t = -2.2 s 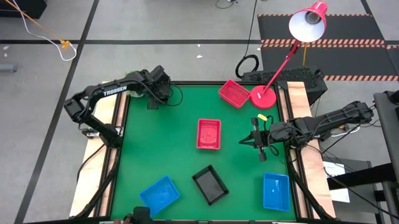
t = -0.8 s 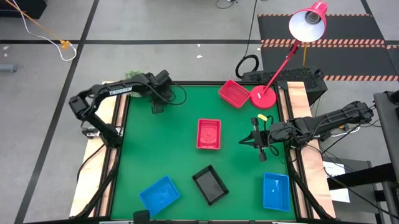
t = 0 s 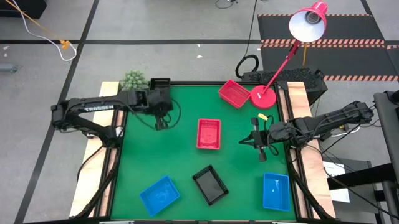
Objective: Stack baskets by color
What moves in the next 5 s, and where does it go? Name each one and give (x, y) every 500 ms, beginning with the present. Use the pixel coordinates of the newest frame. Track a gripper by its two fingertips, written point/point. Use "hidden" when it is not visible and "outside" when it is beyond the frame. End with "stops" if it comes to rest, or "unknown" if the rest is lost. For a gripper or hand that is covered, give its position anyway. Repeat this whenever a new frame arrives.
red plastic basket: (234, 94) (234, 94) (234, 94) (234, 94) (234, 94) (237, 93) (238, 96) (229, 107) (213, 124) (207, 132) (210, 130)
robot's left gripper: (168, 111)/(168, 112) (177, 123)/(178, 123) (178, 126)/(178, 126) (178, 126)/(178, 127) (178, 127)/(178, 128) (178, 127)/(178, 128) (178, 129)/(178, 130) stops
robot's right gripper: (239, 143)/(239, 143) (235, 126)/(235, 126) (234, 107)/(234, 107) (240, 103)/(239, 100) (241, 103)/(240, 99) (239, 104)/(239, 103) (236, 105)/(236, 105) (227, 118)/(227, 118) (213, 138)/(213, 138) (202, 146)/(202, 146) (204, 142)/(204, 142)

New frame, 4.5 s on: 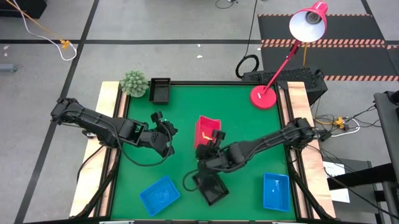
robot's left gripper: (178, 130)/(178, 131) (175, 130)/(176, 131) (175, 130)/(176, 131) (175, 130)/(176, 131) (175, 130)/(176, 131) (176, 133)/(176, 134) (195, 142)/(195, 149) (206, 144)/(205, 151) (206, 143)/(205, 146) (206, 143)/(206, 143) (208, 145)/(208, 145)
robot's right gripper: (202, 146)/(202, 146) (204, 142)/(204, 142) (206, 141)/(206, 141) (205, 142)/(205, 141) (204, 143)/(205, 139) (203, 146)/(204, 141) (221, 162)/(221, 156) (236, 155)/(237, 150) stops

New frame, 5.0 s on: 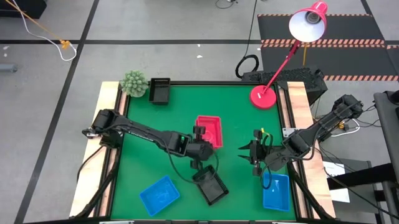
robot's left gripper: (208, 145)/(208, 145) (209, 146)/(209, 146) (205, 144)/(205, 145) (205, 144)/(205, 146) (202, 141)/(202, 148) (198, 145)/(198, 149) (195, 152)/(196, 156) (174, 177)/(174, 182) (158, 197)/(157, 209) (144, 204)/(142, 211) (143, 195)/(140, 200)
robot's right gripper: (238, 155)/(238, 149) (238, 156)/(238, 150) (238, 156)/(238, 150) (238, 156)/(238, 150) (237, 156)/(238, 150) (236, 157)/(236, 151) (234, 155)/(234, 149) (224, 166)/(223, 160) (225, 174)/(224, 168) stops

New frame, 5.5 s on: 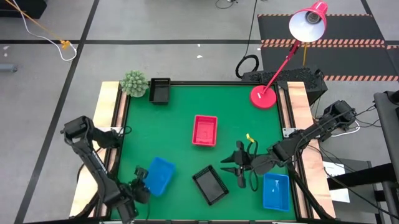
blue plastic basket: (158, 177) (167, 141) (177, 127) (182, 122) (185, 124) (187, 127) (191, 132) (219, 149) (248, 175) (269, 196) (271, 191)
robot's left gripper: (145, 187)/(145, 187) (158, 154)/(158, 155) (169, 137)/(169, 137) (176, 138)/(176, 139) (177, 139)/(177, 140) (181, 143)/(181, 143) (187, 145)/(187, 152) (177, 140)/(180, 152) (175, 146)/(178, 158) (173, 152)/(177, 164) (177, 151)/(181, 162)
robot's right gripper: (220, 167)/(220, 162) (210, 157)/(212, 151) (187, 147)/(189, 141) (185, 145)/(186, 138) (187, 142)/(188, 137) (188, 141)/(188, 139) (194, 147)/(194, 147) (222, 166)/(222, 166) (254, 195)/(254, 195) (278, 212)/(278, 212) (283, 205)/(283, 204)

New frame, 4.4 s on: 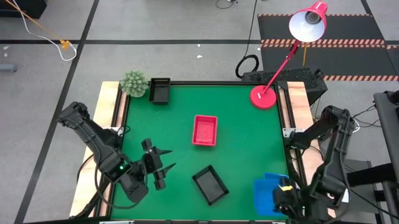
blue plastic basket: (269, 197) (271, 192) (273, 187) (273, 186) (272, 186) (272, 184) (272, 184) (272, 184) (272, 184) (272, 185) (272, 188)
blue plastic basket: (276, 192) (276, 191) (276, 191) (276, 190) (276, 190) (273, 186) (272, 185) (272, 185) (272, 185) (272, 186) (272, 189)
robot's left gripper: (173, 151)/(177, 163) (176, 152)/(180, 163) (177, 149)/(181, 161) (177, 149)/(181, 161) (177, 149)/(181, 161) (177, 149)/(181, 161) (179, 150)/(183, 162) (180, 150)/(184, 162) (184, 145)/(187, 157) stops
robot's right gripper: (275, 212)/(274, 212) (284, 206)/(284, 206) (280, 202)/(280, 201) (278, 202)/(278, 202) (278, 202)/(278, 202) (278, 199)/(278, 199) (276, 202)/(276, 200) (275, 206)/(275, 202) (270, 163)/(270, 162) (264, 160)/(264, 160) (262, 168)/(262, 168)

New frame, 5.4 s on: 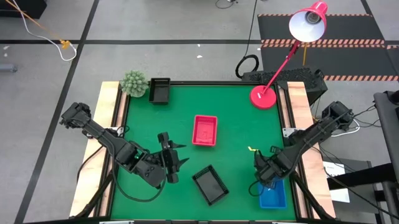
black plastic basket: (210, 185) (210, 185) (210, 185) (210, 185) (210, 185) (210, 182) (203, 181) (190, 149) (173, 101) (167, 91) (162, 83)
robot's left gripper: (187, 146)/(189, 158) (191, 156)/(192, 168) (206, 186)/(205, 198) (219, 199)/(219, 211) (216, 194)/(217, 205) (215, 196)/(216, 202) (203, 201)/(203, 201) (182, 170)/(182, 171) (169, 119)/(169, 119) (164, 102)/(164, 102) (159, 95)/(159, 95)
robot's right gripper: (268, 170)/(268, 170) (262, 162)/(262, 162) (247, 148)/(247, 148) (244, 148)/(244, 148) (242, 154)/(242, 154) (242, 158)/(242, 158) (243, 161)/(243, 161) (240, 160)/(240, 160) (236, 154)/(236, 154) (236, 153)/(236, 153) (238, 152)/(238, 152)

